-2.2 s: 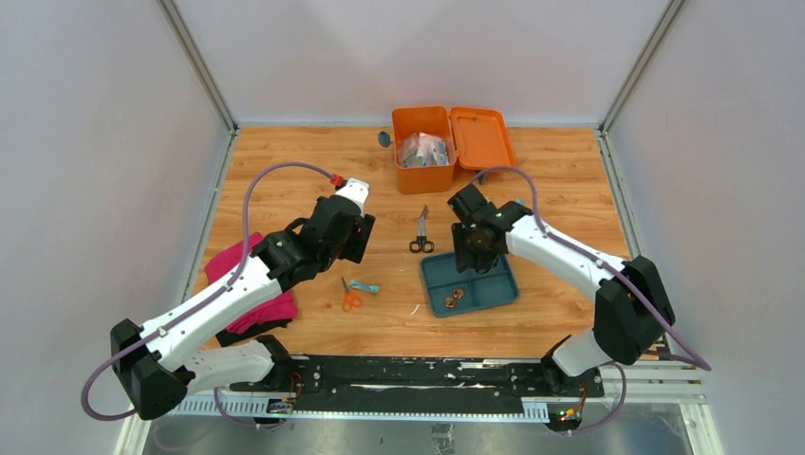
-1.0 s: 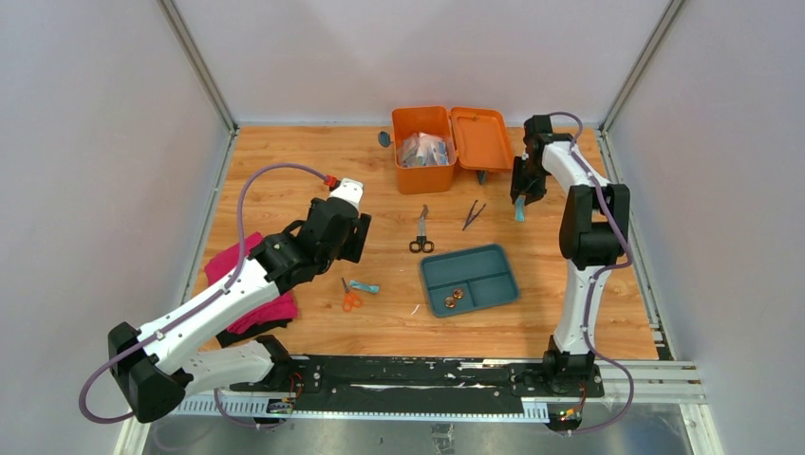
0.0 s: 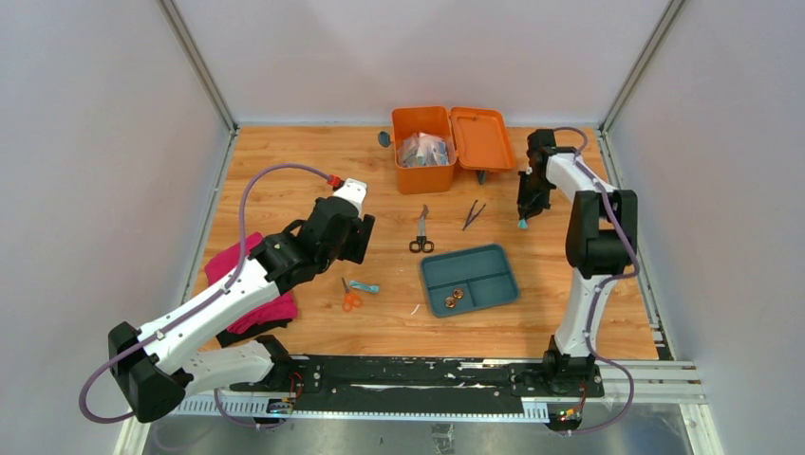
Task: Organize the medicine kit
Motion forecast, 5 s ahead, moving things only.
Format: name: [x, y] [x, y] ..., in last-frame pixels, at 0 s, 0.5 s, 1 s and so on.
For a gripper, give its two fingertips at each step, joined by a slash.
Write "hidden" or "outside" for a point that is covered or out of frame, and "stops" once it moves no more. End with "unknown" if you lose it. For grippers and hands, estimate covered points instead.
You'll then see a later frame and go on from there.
light blue sachet: [523, 220] [511, 269] [516, 310] [512, 317] [507, 311] [502, 289] [511, 270] [500, 264] [482, 263] [471, 262] [471, 262]
robot's left gripper: [333, 230]/[362, 240] [384, 232]/[407, 243] [428, 222]/[448, 236] [445, 243]/[462, 259] [441, 255]/[457, 272] [431, 271]/[448, 286] [422, 271]/[443, 285] [362, 260]/[391, 263] [330, 282]/[360, 280] [329, 284]/[359, 281] [333, 288]/[360, 286]
robot's right gripper: [522, 217]/[524, 218] [508, 254]/[509, 254] [517, 304]/[518, 304] [513, 312]/[514, 312] [509, 308]/[509, 308] [501, 283]/[501, 283] [515, 268]/[515, 268] [493, 254]/[493, 254] [476, 255]/[477, 256] [468, 256]/[478, 258] [475, 238]/[483, 239]

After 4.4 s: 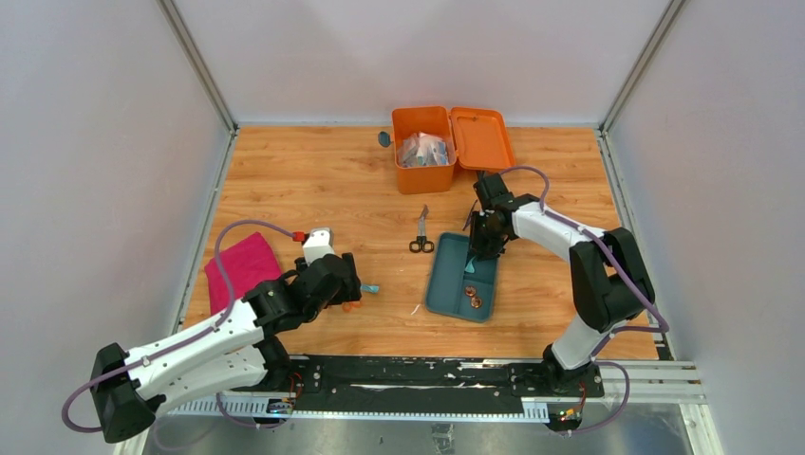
light blue sachet: [364, 287] [364, 287] [364, 287] [364, 287] [364, 287] [364, 286] [367, 285] [392, 286] [473, 273] [482, 270] [486, 266]
robot's left gripper: [329, 283]/[359, 280] [332, 287]/[361, 285] [315, 259]/[344, 255] [282, 249]/[313, 245] [281, 249]/[313, 246] [282, 250]/[314, 247] [283, 251]/[315, 248] [292, 256]/[323, 253] [331, 272]/[360, 273] [336, 272]/[365, 273] [336, 277]/[365, 278]
robot's right gripper: [468, 257]/[477, 259] [476, 239]/[485, 241] [419, 254]/[429, 250] [359, 272]/[370, 262] [358, 287]/[366, 277] [361, 290]/[368, 281] [364, 288]/[366, 284] [388, 285]/[388, 285] [468, 258]/[468, 258] [487, 261]/[487, 261] [482, 257]/[493, 261]

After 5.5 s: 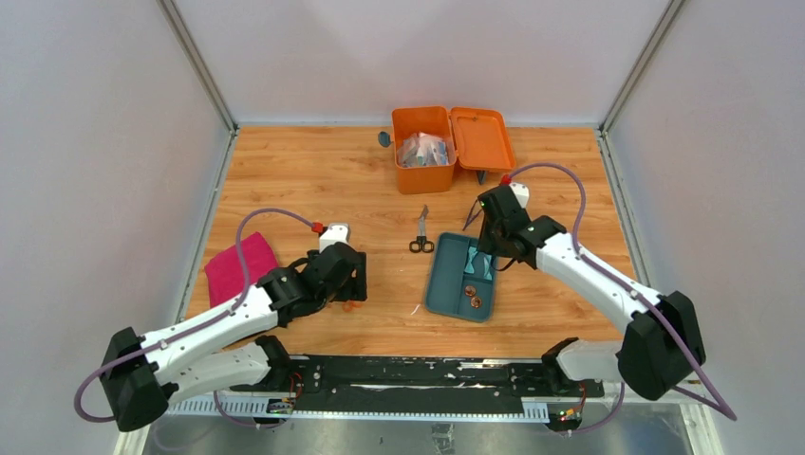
dark tweezers: [473, 215] [473, 215] [473, 215] [473, 215] [473, 215] [473, 216] [476, 216] [461, 259] [445, 275] stops
robot's left gripper: [334, 282]/[365, 283] [333, 286]/[361, 286] [334, 275]/[362, 277] [326, 259]/[356, 265] [326, 259]/[356, 265] [326, 259]/[356, 265] [326, 259]/[356, 265] [325, 258]/[355, 264] [325, 258]/[355, 264] [324, 260]/[355, 266] [329, 273]/[359, 275]
robot's right gripper: [483, 243]/[493, 245] [493, 245]/[503, 246] [477, 224]/[489, 226] [460, 219]/[475, 223] [462, 224]/[473, 227] [469, 226]/[470, 226] [479, 213]/[479, 214] [455, 258]/[456, 258] [440, 280]/[440, 280] [433, 284]/[445, 285] [441, 268]/[452, 268]

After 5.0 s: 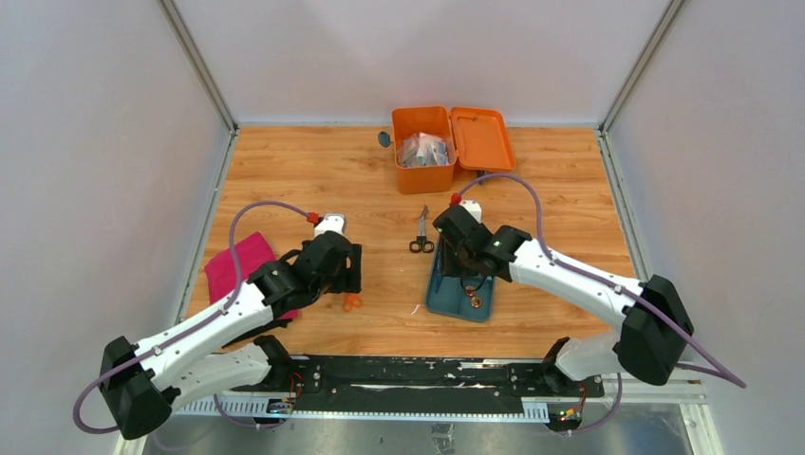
small orange-handled scissors: [350, 297] hidden hidden hidden hidden hidden hidden [379, 276] [379, 278] stops
robot's left gripper: [329, 273]/[359, 275] [327, 297]/[352, 294] [336, 300]/[356, 298] [341, 297]/[357, 296] [362, 283]/[377, 283] [367, 275]/[387, 277] [360, 275]/[383, 276] [363, 273]/[386, 272] [368, 271]/[384, 271] [372, 271]/[376, 271] [373, 271]/[375, 271]
robot's right gripper: [442, 269]/[453, 268] [458, 277]/[468, 276] [464, 281]/[474, 280] [464, 281]/[474, 280] [466, 283]/[475, 282] [471, 284]/[480, 283] [473, 286]/[482, 286] stops

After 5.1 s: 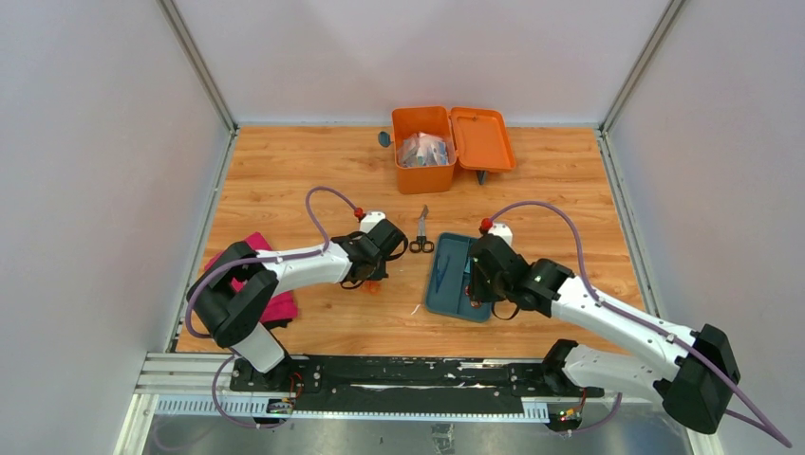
robot's right gripper: [470, 289]/[480, 288] [423, 283]/[433, 284] [413, 285]/[422, 287] [396, 286]/[403, 289] [385, 283]/[393, 286] [393, 277]/[401, 280] [398, 281]/[406, 283] [399, 282]/[407, 284] [397, 286]/[405, 289] [384, 284]/[392, 288] [378, 284]/[385, 288]

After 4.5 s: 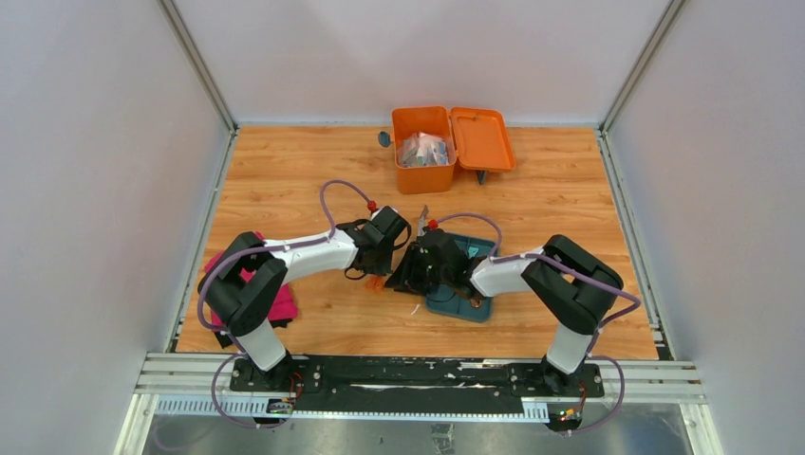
small orange-handled scissors: [377, 279] [377, 278] [377, 277] [377, 276] [377, 275] [383, 273] [416, 271] [449, 282] [451, 293] stops
robot's left gripper: [380, 270]/[382, 271] [381, 270]/[383, 270] [382, 270]/[383, 270] [381, 269]/[383, 269] [381, 268]/[383, 269] [365, 228]/[394, 229] [329, 240]/[366, 241] [330, 245]/[367, 246] [331, 250]/[367, 250] stops
robot's right gripper: [385, 284]/[394, 288] [378, 284]/[385, 288] [376, 284]/[382, 288] [375, 284]/[378, 286] [377, 285]/[377, 285] [384, 286]/[384, 286] [417, 264]/[417, 264] [455, 295]/[455, 295] [455, 303]/[455, 303] [450, 302]/[452, 303] [454, 289]/[463, 290]

